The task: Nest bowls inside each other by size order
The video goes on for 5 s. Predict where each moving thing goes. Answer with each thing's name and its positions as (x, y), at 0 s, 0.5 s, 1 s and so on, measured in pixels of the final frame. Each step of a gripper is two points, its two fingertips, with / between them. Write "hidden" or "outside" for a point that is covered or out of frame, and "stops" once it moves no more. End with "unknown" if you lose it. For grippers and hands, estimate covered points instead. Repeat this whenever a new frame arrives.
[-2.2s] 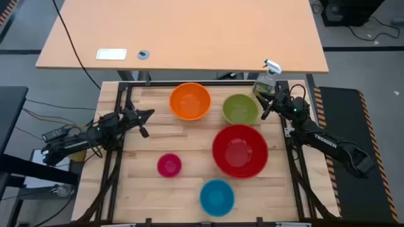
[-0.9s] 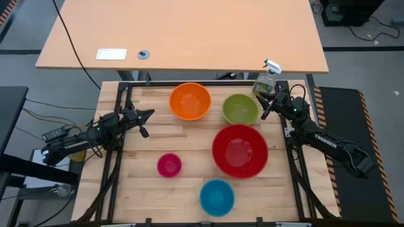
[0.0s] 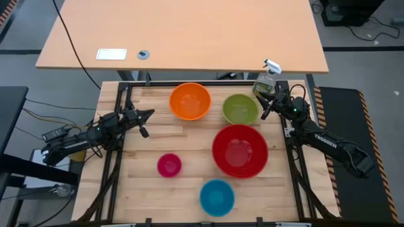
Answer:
orange bowl: (190, 102) (190, 102) (190, 102) (190, 102) (190, 102) (190, 102) (190, 102) (201, 110) (215, 121) (232, 137) (239, 147)
robot's left gripper: (154, 111)/(155, 111) (153, 108)/(153, 108) (142, 99)/(142, 99) (134, 93)/(134, 93) (158, 94)/(158, 94) (160, 94)/(165, 96) (163, 103)/(168, 105) (164, 103)/(168, 105) (165, 94)/(169, 98) (181, 101)/(184, 107) (190, 105)/(193, 111)
robot's right gripper: (256, 96)/(259, 93) (258, 92)/(261, 89) (261, 89)/(261, 88) (262, 88)/(261, 88) (240, 87)/(241, 85) (210, 95)/(216, 89) (204, 98)/(210, 93) (205, 96)/(206, 95) (206, 96)/(206, 96) (236, 123)/(236, 123) (239, 128)/(240, 123)

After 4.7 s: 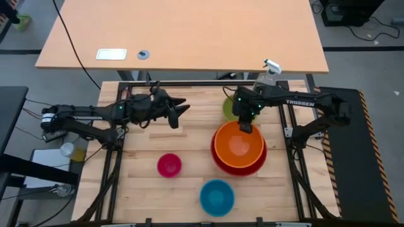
green bowl: (241, 110) (241, 109) (241, 109) (241, 109) (240, 108) (242, 125) (244, 142) (244, 145) stops
robot's left gripper: (186, 100)/(190, 105) (190, 106)/(194, 112) (191, 106)/(194, 112) (191, 107)/(194, 112) (191, 106)/(194, 111) (191, 114)/(193, 119) (196, 173)/(198, 176) (199, 182)/(205, 185) (203, 183)/(209, 187) (205, 185)/(205, 185) (205, 186)/(205, 186)
robot's right gripper: (238, 125)/(238, 124) (242, 124)/(243, 117) (256, 113)/(263, 111) (250, 112)/(256, 112) (249, 106)/(249, 106) (237, 102)/(237, 102) (245, 129)/(245, 127) (245, 127)/(247, 120) (242, 120)/(246, 112) (244, 125)/(247, 118) (252, 127)/(256, 119)

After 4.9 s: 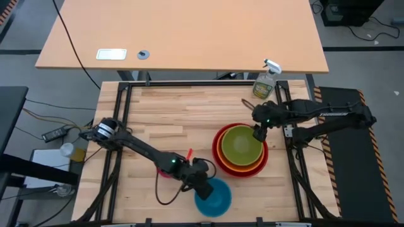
blue bowl: (213, 197) (215, 182) (229, 158) (239, 152) stops
small pink bowl: (169, 165) (169, 165) (169, 165) (169, 165) (169, 165) (169, 165) (169, 165) (169, 165) (179, 160) (197, 148) (234, 141)
robot's left gripper: (206, 186)/(206, 186) (209, 170)/(209, 170) (225, 139)/(225, 139) (230, 142)/(231, 143) (228, 133)/(233, 140) (188, 158)/(189, 165) (170, 151)/(172, 156) (165, 152)/(167, 157) (167, 155)/(167, 155) (193, 140)/(193, 140) (228, 133)/(228, 133)
robot's right gripper: (251, 127)/(255, 120) (252, 131)/(255, 123) (254, 121)/(259, 114) (262, 122)/(268, 115) (264, 120)/(270, 114) (262, 122)/(267, 116) (256, 123)/(261, 117) (252, 127)/(257, 120) (249, 126)/(254, 120) (254, 120)/(260, 114) (257, 108)/(263, 102)

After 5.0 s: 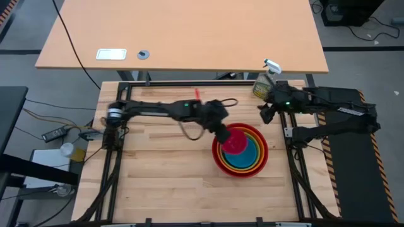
small pink bowl: (234, 141) (240, 151) stops
robot's left gripper: (228, 133)/(228, 133) (235, 141)/(237, 145) (232, 143)/(234, 150) (216, 137)/(216, 141) (186, 120)/(186, 123) (166, 110)/(168, 114) (166, 117)/(167, 121) (157, 117)/(158, 120) (155, 117)/(156, 120) (158, 120)/(159, 123) (159, 122)/(160, 126)
robot's right gripper: (257, 108)/(263, 102) (266, 105)/(272, 100) (267, 104)/(271, 100) (264, 112)/(264, 108) (287, 104)/(285, 99) (283, 109)/(281, 104) (272, 116)/(270, 112) (274, 117)/(272, 111) (271, 114)/(271, 108) (258, 119)/(257, 114) (255, 120)/(255, 115)

